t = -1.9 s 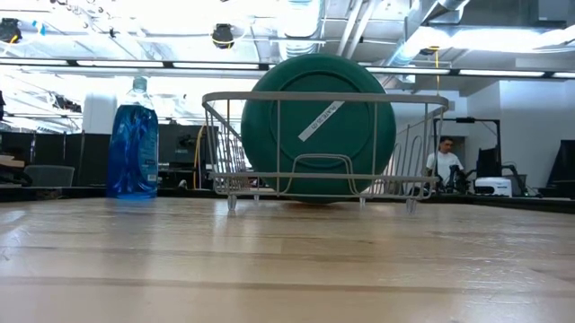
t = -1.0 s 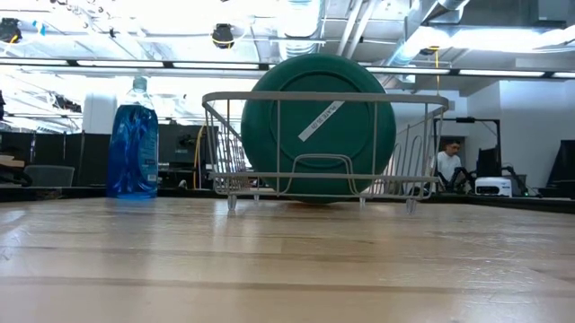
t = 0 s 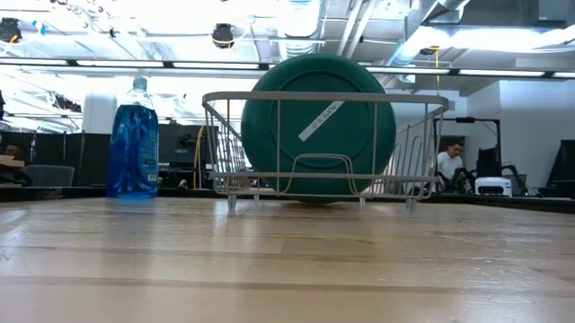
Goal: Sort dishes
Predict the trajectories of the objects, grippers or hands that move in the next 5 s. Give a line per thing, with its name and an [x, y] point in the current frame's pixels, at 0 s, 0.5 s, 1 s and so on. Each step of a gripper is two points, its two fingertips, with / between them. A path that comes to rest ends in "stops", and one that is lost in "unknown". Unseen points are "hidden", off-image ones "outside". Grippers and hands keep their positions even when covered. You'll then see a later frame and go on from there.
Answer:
green plate with white label: hidden [340, 4] [334, 24] [326, 50] [321, 71] [326, 70] [328, 62] [327, 68] [326, 66] [325, 64] [326, 72]
right gripper: outside outside outside outside [340, 22]/[342, 24] [344, 22]/[346, 24] outside [345, 9]/[346, 11] [343, 7]/[345, 10] [341, 5]/[343, 8] [344, 15]/[345, 17]

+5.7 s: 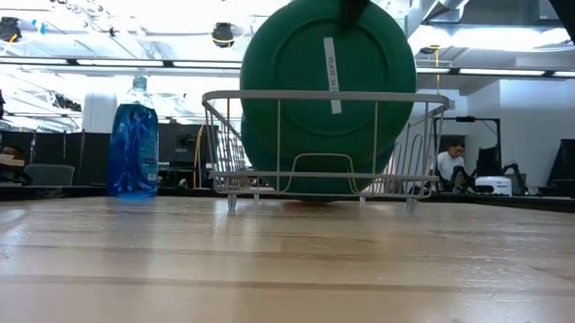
green plate with white label: [328, 83] [326, 90] [325, 94] [326, 91] [332, 84] [334, 89] [332, 99] [326, 112] [321, 124] stops
right gripper: [347, 28]/[349, 30] [343, 39]/[345, 42] [341, 45]/[343, 48] [343, 38]/[345, 42] [342, 26]/[349, 31] [331, 31]/[347, 40] [325, 20]/[337, 32] [331, 9]/[339, 18] [339, 0]/[343, 7] outside outside

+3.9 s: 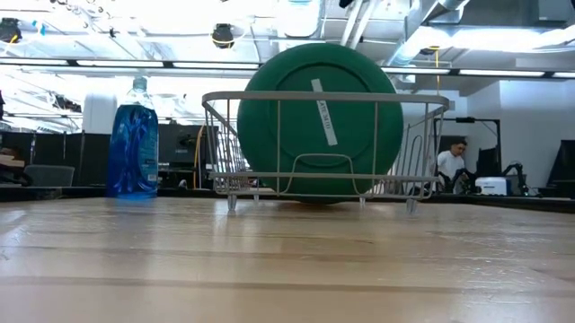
left gripper: outside outside outside outside outside outside outside outside [200, 5]/[199, 9] [190, 22]/[189, 25] [177, 52]/[176, 55]
right gripper: [339, 0]/[343, 7] outside outside outside outside outside outside outside outside [428, 36]/[429, 39] [434, 72]/[434, 76]

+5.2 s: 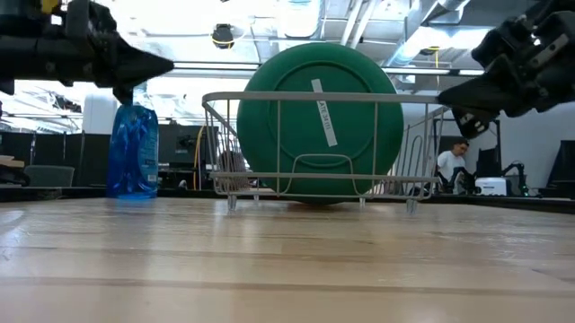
left gripper: [173, 65]/[172, 67] [168, 61]/[167, 63] [160, 61]/[160, 64] [154, 69]/[153, 71] [155, 73]/[154, 75] [156, 74]/[155, 76] [156, 73]/[155, 76] [154, 72]/[153, 75] [152, 72]/[151, 75] [150, 72]/[149, 74] [146, 67]/[145, 70]
right gripper: [438, 97]/[438, 100] [454, 102]/[454, 106] [462, 89]/[463, 93] [457, 82]/[457, 85] [463, 67]/[464, 70] [472, 64]/[473, 68] [465, 74]/[466, 77] [459, 77]/[460, 79] stops

